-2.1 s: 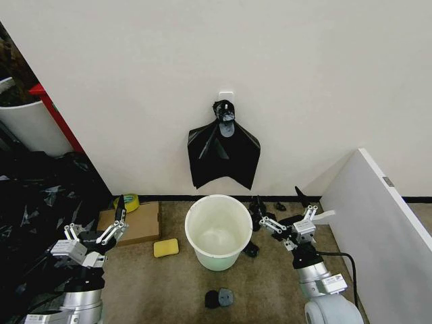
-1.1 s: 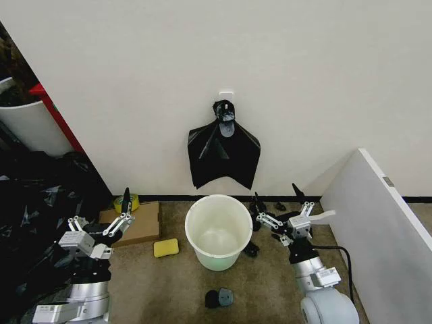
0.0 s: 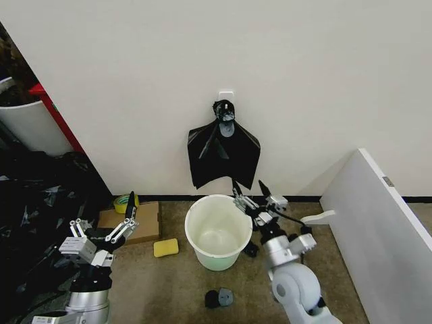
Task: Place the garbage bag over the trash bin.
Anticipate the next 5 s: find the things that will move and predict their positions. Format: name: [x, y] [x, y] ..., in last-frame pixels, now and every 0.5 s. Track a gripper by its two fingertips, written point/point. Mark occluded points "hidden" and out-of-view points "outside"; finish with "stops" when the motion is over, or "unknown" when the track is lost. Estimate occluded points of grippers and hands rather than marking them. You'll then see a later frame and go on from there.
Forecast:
black garbage bag with gray patches: [224, 149] [224, 149] [224, 149] [224, 149] [224, 149] [223, 149] [220, 153] [218, 164] [218, 169] [226, 172] [228, 167]
robot's left gripper: [92, 195]/[130, 195] [85, 201]/[126, 200] [80, 203]/[122, 201] [82, 204]/[123, 201] [80, 205]/[122, 203] [80, 203]/[122, 200] [81, 200]/[122, 197] [79, 195]/[119, 193] stops
robot's right gripper: [256, 179]/[234, 178] [236, 154]/[225, 145] [231, 142]/[222, 132] [227, 131]/[221, 125] [226, 125]/[225, 125] [222, 136]/[222, 136] [208, 174]/[208, 174] [204, 213]/[204, 213] [211, 232]/[211, 232] [219, 223]/[218, 224] [239, 211]/[230, 227]

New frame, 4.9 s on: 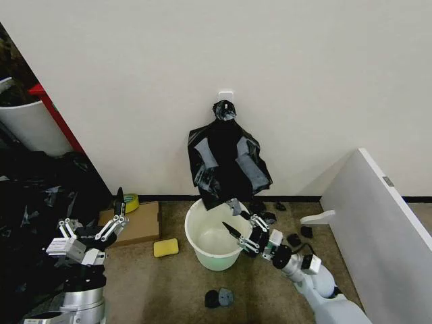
robot's right gripper: [235, 211]/[227, 225] [265, 200]/[244, 217] [250, 177]/[224, 190] [245, 171]/[225, 178] [241, 180]/[235, 183] [239, 183]/[239, 183] [238, 187]/[228, 191] [246, 183]/[227, 191] [245, 183]/[224, 192] [251, 178]/[236, 185] [249, 179]/[245, 180]

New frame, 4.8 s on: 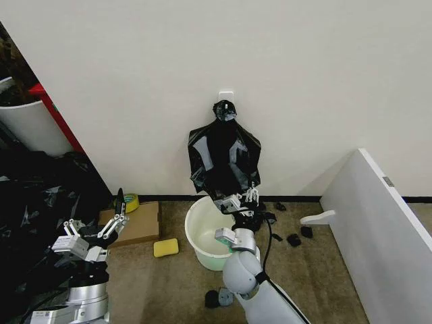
black garbage bag with gray patches: [225, 165] [225, 165] [224, 166] [222, 166] [220, 166] [221, 167] [222, 170] [219, 171] [220, 177] [223, 187] [222, 185]
robot's left gripper: [82, 196]/[118, 191] [83, 193]/[119, 190] [126, 170]/[153, 178] [146, 169]/[167, 188] [166, 161]/[183, 180] [184, 162]/[197, 179] [187, 165]/[192, 172] [185, 166]/[185, 166] [177, 186]/[177, 186] [186, 197]/[186, 197] [192, 197]/[192, 197]
robot's right gripper: [250, 178]/[241, 182] [247, 179]/[247, 179] [239, 167]/[238, 167] [215, 158]/[215, 158] [213, 157]/[213, 157] [216, 155]/[215, 155] [217, 153]/[217, 153] [223, 157]/[223, 157] [242, 193]/[242, 193] [239, 198]/[239, 198] [244, 190]/[244, 190]

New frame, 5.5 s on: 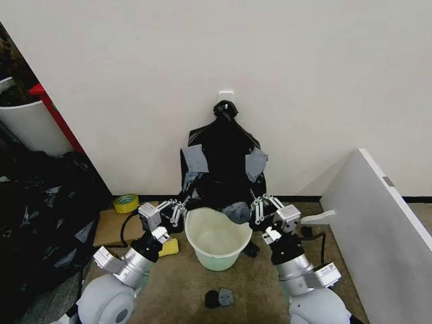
black garbage bag with gray patches: [224, 180] [223, 190] [223, 196] [222, 204] [218, 217] [217, 229] [217, 233] [218, 237] [218, 240] [217, 242] [215, 242]
robot's left gripper: [192, 186]/[192, 186] [193, 193]/[193, 193] [199, 202]/[200, 202] [203, 208]/[203, 208] [197, 215]/[197, 215] [185, 243]/[185, 243] [186, 252]/[187, 252] [181, 254]/[181, 254] [181, 247]/[181, 247] [180, 246]/[181, 246] [154, 267]/[172, 270]
robot's right gripper: [250, 177]/[250, 178] [245, 187]/[245, 187] [247, 188]/[247, 188] [239, 200]/[239, 200] [243, 211]/[243, 211] [241, 246]/[240, 246] [251, 250]/[251, 250] [257, 258]/[257, 258] [259, 255]/[259, 255] [258, 250]/[257, 250] [262, 250]/[252, 265]

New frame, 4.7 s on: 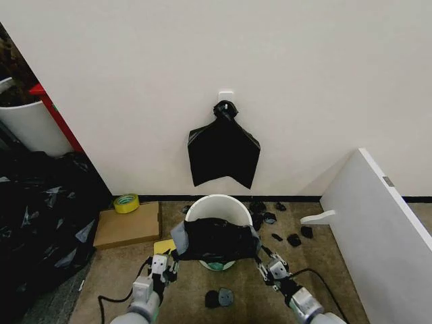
pale green trash bin: [219, 232] [219, 232] [219, 232] [219, 232] [220, 231] [226, 235] [231, 238] stops
robot's left gripper: [170, 251]/[178, 253] [146, 273]/[171, 278] [165, 228]/[195, 233] [137, 212]/[168, 206] [131, 214]/[162, 206] [135, 218]/[165, 210] [129, 215]/[160, 206] [131, 215]/[162, 206] [129, 217]/[159, 209] [124, 226]/[153, 217] [124, 226]/[153, 217]
robot's right gripper: [259, 247]/[253, 252] [266, 248]/[253, 268] [268, 195]/[247, 209] [241, 185]/[228, 200] [233, 195]/[223, 210] [231, 201]/[227, 206] [253, 218]/[253, 218] [264, 233]/[264, 233] [269, 237]/[261, 231] [241, 212]/[218, 214] [232, 225]/[220, 227]

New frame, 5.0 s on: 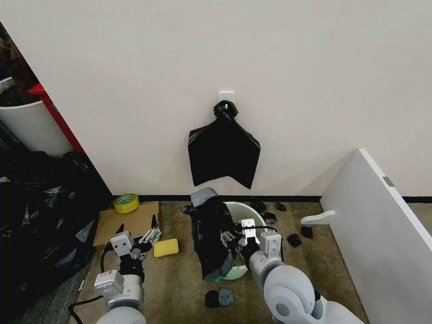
black garbage bag with gray patches: [213, 235] [215, 234] [219, 237] [218, 236] [217, 235] [217, 234] [216, 232] [215, 227] [217, 216] [219, 211] [217, 208]
pale green trash bin: [232, 240] [232, 240] [232, 240] [232, 240] [232, 240] [230, 242] [227, 246] [221, 249] [216, 238] [214, 222] [210, 215]
robot's left gripper: [124, 226]/[153, 217] [141, 223]/[168, 218] [160, 219]/[184, 214] [180, 231]/[204, 229] [192, 227]/[215, 226] [195, 231]/[212, 231] [200, 235]/[204, 235] [186, 239]/[187, 239] [180, 225]/[182, 225] [187, 204]/[188, 204] [185, 196]/[186, 195]
robot's right gripper: [232, 225]/[220, 227] [229, 223]/[229, 223] [242, 227]/[242, 227] [238, 227]/[238, 227] [236, 226]/[236, 226] [236, 225]/[235, 225] [237, 224]/[237, 224] [243, 209]/[243, 209] [260, 206]/[260, 206] [250, 228]/[250, 228] [239, 229]/[233, 231]

